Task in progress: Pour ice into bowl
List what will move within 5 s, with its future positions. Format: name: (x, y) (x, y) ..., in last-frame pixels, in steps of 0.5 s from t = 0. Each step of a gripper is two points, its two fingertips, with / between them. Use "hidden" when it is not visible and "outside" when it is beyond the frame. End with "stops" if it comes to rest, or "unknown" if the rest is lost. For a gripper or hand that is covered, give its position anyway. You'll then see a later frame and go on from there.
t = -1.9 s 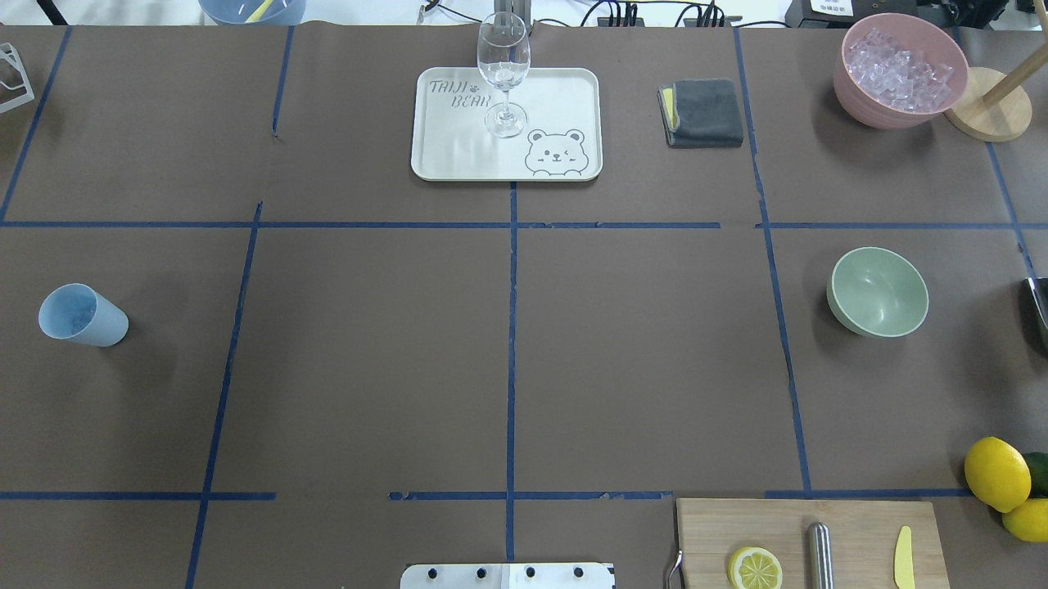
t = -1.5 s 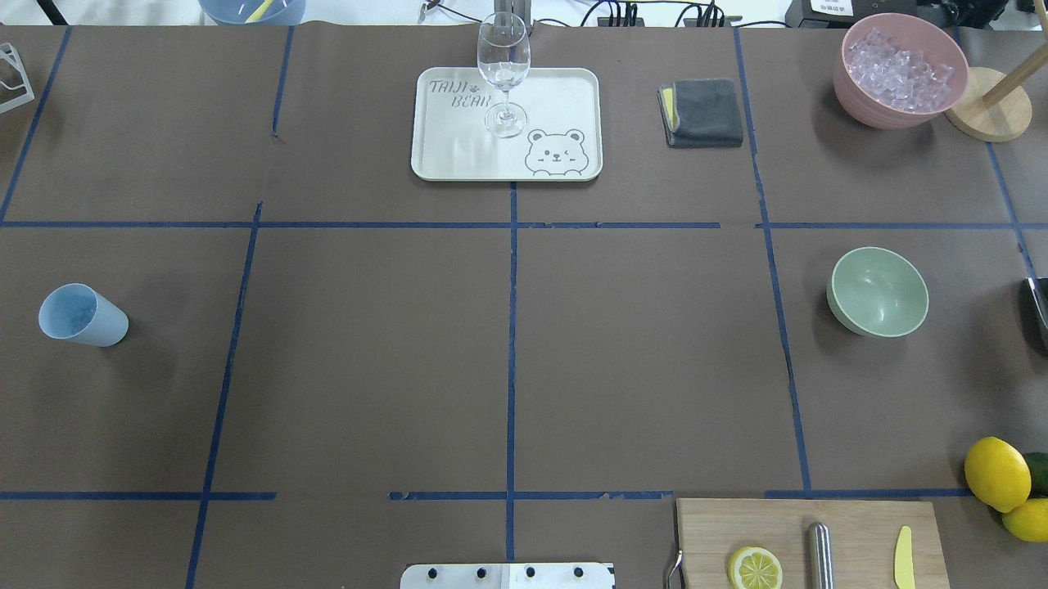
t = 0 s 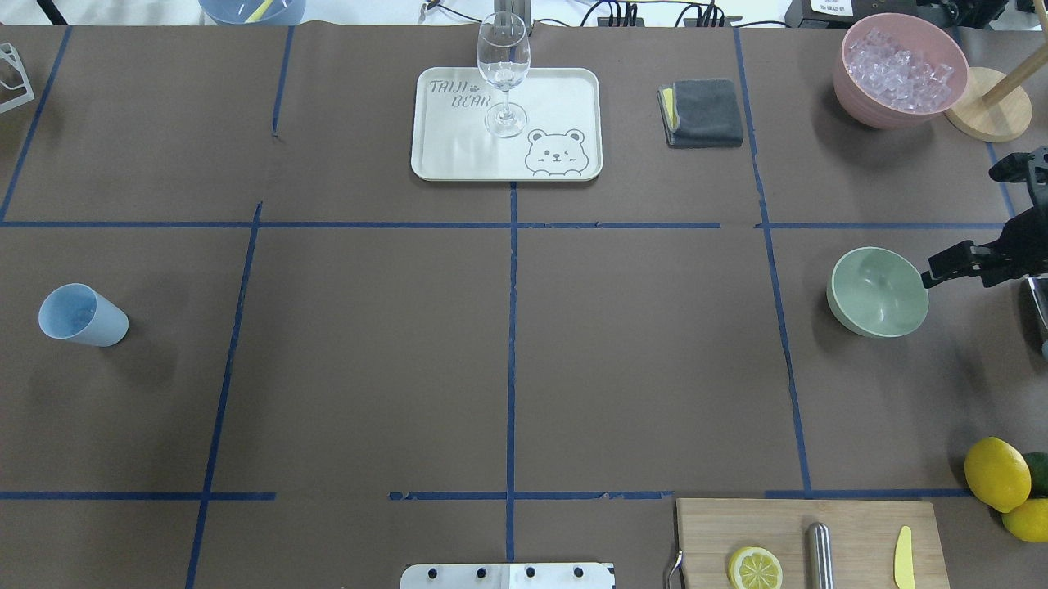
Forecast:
green bowl: (878, 293) (881, 291) (876, 288) (806, 267) (667, 275) (527, 303) (454, 327) (446, 334) stops
robot's right gripper: (924, 283)/(980, 282) (900, 291)/(949, 291) (907, 296)/(915, 296) (843, 279)/(847, 279) (687, 291)/(690, 292) (536, 329)/(539, 331) (498, 351)/(501, 353) (489, 349)/(492, 351) (475, 341)/(497, 352) (528, 271)/(583, 305) (619, 233)/(676, 268)

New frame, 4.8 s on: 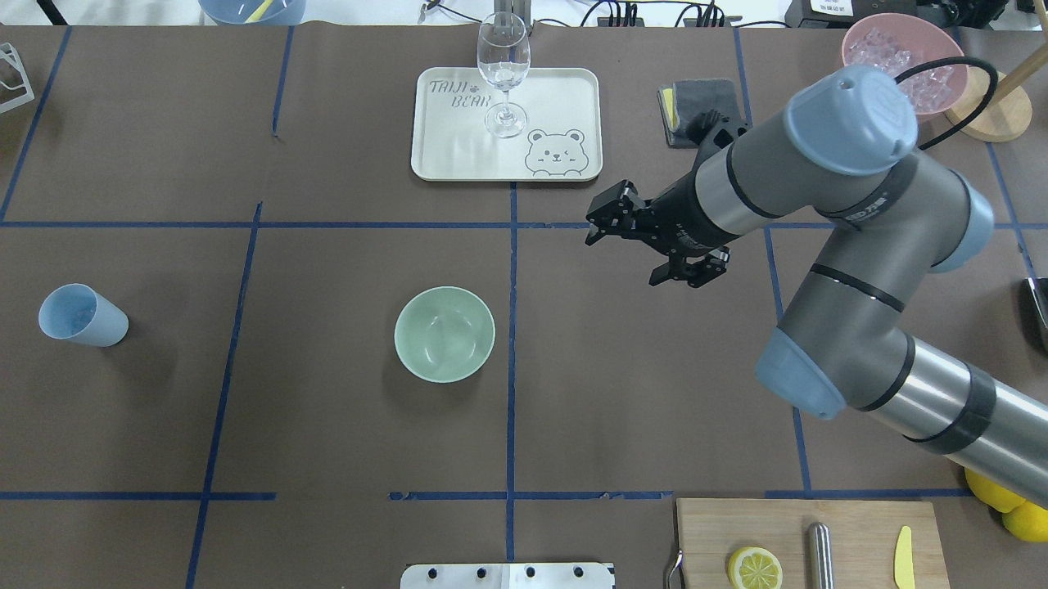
robot's left gripper: outside outside/(8, 302) outside/(50, 328) (2, 326)/(63, 337) (24, 342)/(90, 350) (33, 341)/(101, 342) (28, 338)/(96, 336) (43, 332)/(110, 332) (59, 327)/(124, 324) (73, 324)/(137, 321) (77, 324)/(141, 321)
robot's right gripper: (593, 241)/(650, 277) (629, 230)/(687, 264) (637, 232)/(694, 265) stops

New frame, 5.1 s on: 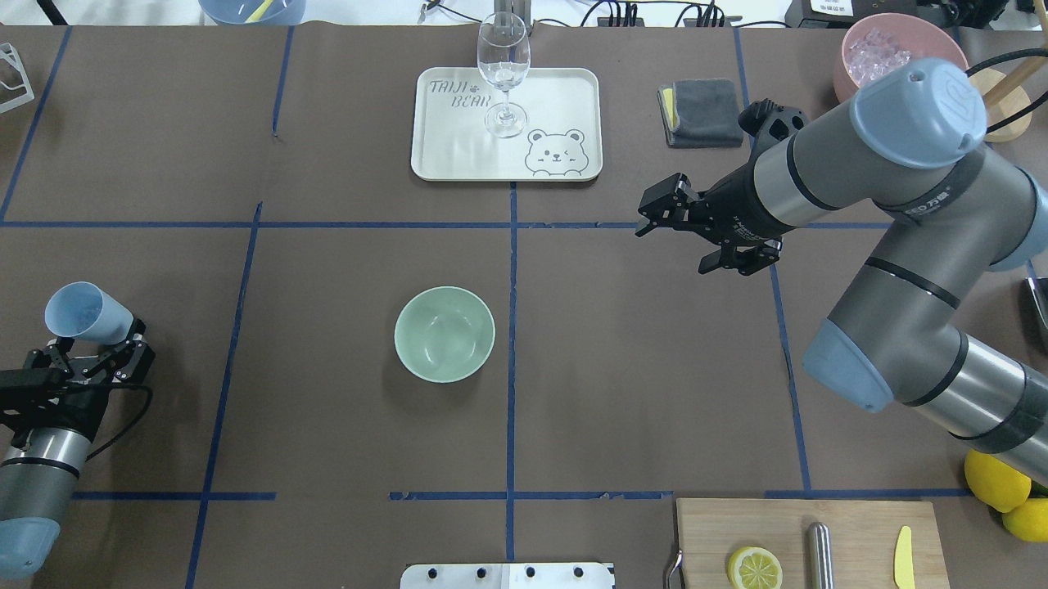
light blue cup: (88, 314) (88, 314) (88, 314) (88, 314) (94, 307) (101, 298) (154, 283) (220, 268) (285, 296) (375, 329) (380, 332)
clear ice cubes: hidden hidden hidden hidden hidden hidden hidden (221, 274) (287, 301) (370, 332) hidden
robot's left gripper: (79, 324)/(142, 321) (74, 318)/(138, 315) (76, 312)/(139, 308) (78, 311)/(140, 306) (90, 304)/(135, 300) (103, 293)/(147, 292) (170, 271)/(214, 278) (221, 252)/(269, 265) (301, 282)/(348, 301) (356, 295)/(393, 323) (368, 292)/(380, 323)
robot's right gripper: (642, 232)/(699, 266) (642, 232)/(700, 265) (642, 232)/(699, 266) (641, 232)/(699, 266) (642, 232)/(699, 266) (641, 230)/(699, 264) (649, 228)/(706, 263) (673, 232)/(730, 267) (697, 221)/(753, 258) (713, 224)/(769, 262) (721, 229)/(777, 266)

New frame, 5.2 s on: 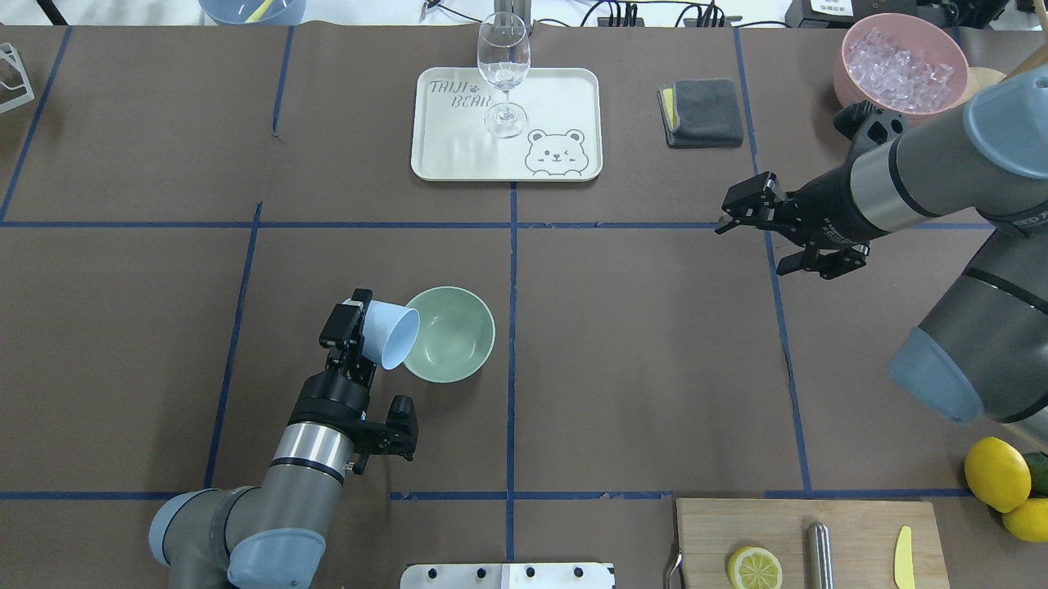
light blue cup: (380, 332) (378, 315) (378, 313) (377, 306) (368, 291) (306, 294) (218, 309) (153, 316) (115, 315) (78, 314) (59, 311)
clear ice cubes: hidden (413, 335) (440, 338) stops
robot's left gripper: (374, 286)/(378, 317) (384, 274)/(373, 301) (385, 273)/(370, 299) (384, 268)/(370, 295) (357, 244)/(373, 277) (296, 268)/(340, 290) (216, 302)/(262, 308) (125, 316)/(172, 320) (73, 321)/(120, 324) (64, 314)/(110, 315) (69, 298)/(115, 297)
robot's right gripper: (722, 230)/(778, 267) (724, 231)/(780, 269) (725, 232)/(781, 270) (724, 233)/(780, 270) (717, 232)/(773, 269) (714, 235)/(770, 271) (710, 238)/(766, 274) (702, 240)/(758, 275) (696, 242)/(752, 275) (691, 248)/(747, 281) (687, 254)/(744, 286)

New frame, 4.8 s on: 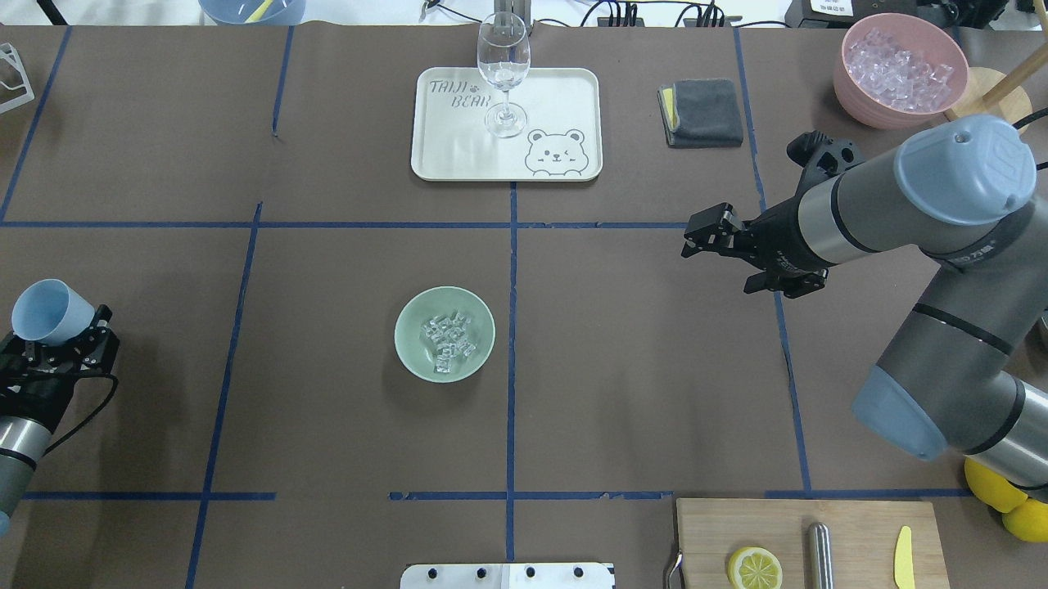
light blue cup: (56, 314) (64, 307) (73, 300) (79, 298) (82, 298) (85, 303) stops
robot's left gripper: (65, 307)/(111, 307) (75, 290)/(121, 290) (79, 292)/(125, 291) (85, 293)/(130, 293) (88, 293)/(133, 293) (84, 295)/(137, 296) (80, 303)/(143, 306) (73, 319)/(137, 328) (67, 347)/(128, 362) (42, 370)/(97, 398) outside/(18, 386)
robot's right gripper: (688, 252)/(745, 285) (686, 254)/(743, 286) (684, 255)/(741, 287) (676, 252)/(734, 284) (676, 252)/(732, 284) (674, 251)/(732, 283) (673, 250)/(730, 283) (671, 249)/(728, 282) (667, 249)/(724, 282) (625, 269)/(684, 300) (554, 321)/(615, 348)

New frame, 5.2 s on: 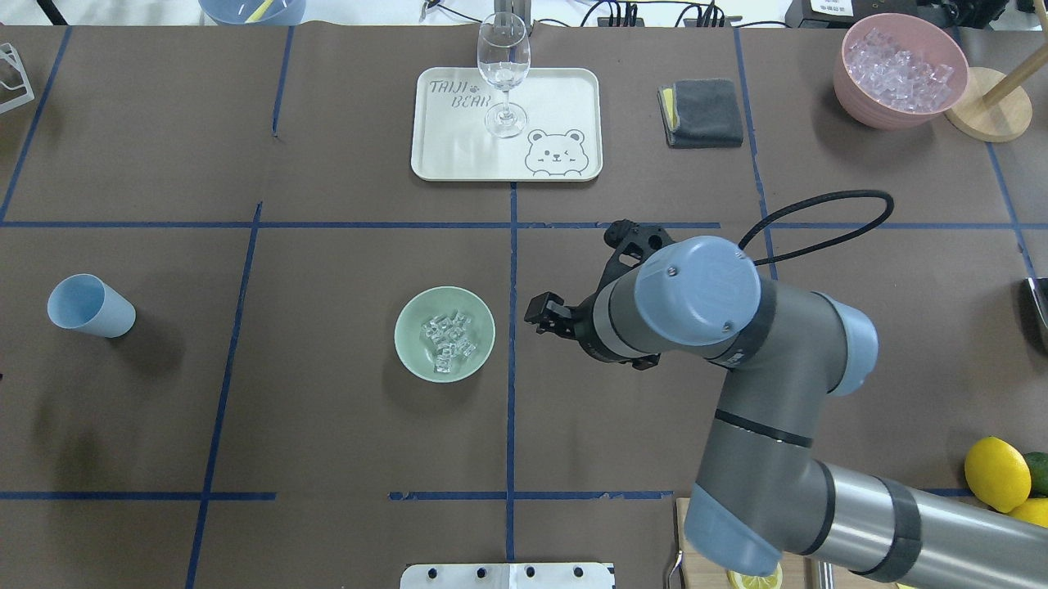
green bowl: (444, 334) (444, 334) (444, 334) (444, 333) (450, 324) (558, 308) (734, 318) (847, 333) (876, 340) stops
clear ice cubes: (447, 339) (447, 339) (447, 339) (447, 338) (452, 329) (553, 315) (717, 326) (825, 340) (853, 347) stops
robot's right gripper: (529, 338)/(590, 362) (492, 349)/(551, 371) (467, 338)/(525, 362) (473, 336)/(511, 353) (493, 344)/(496, 345) (596, 329)/(599, 330) (781, 329)/(784, 330) (887, 340)/(890, 341) (915, 347)/(918, 347) (909, 346)/(918, 347) (916, 327)/(961, 335)

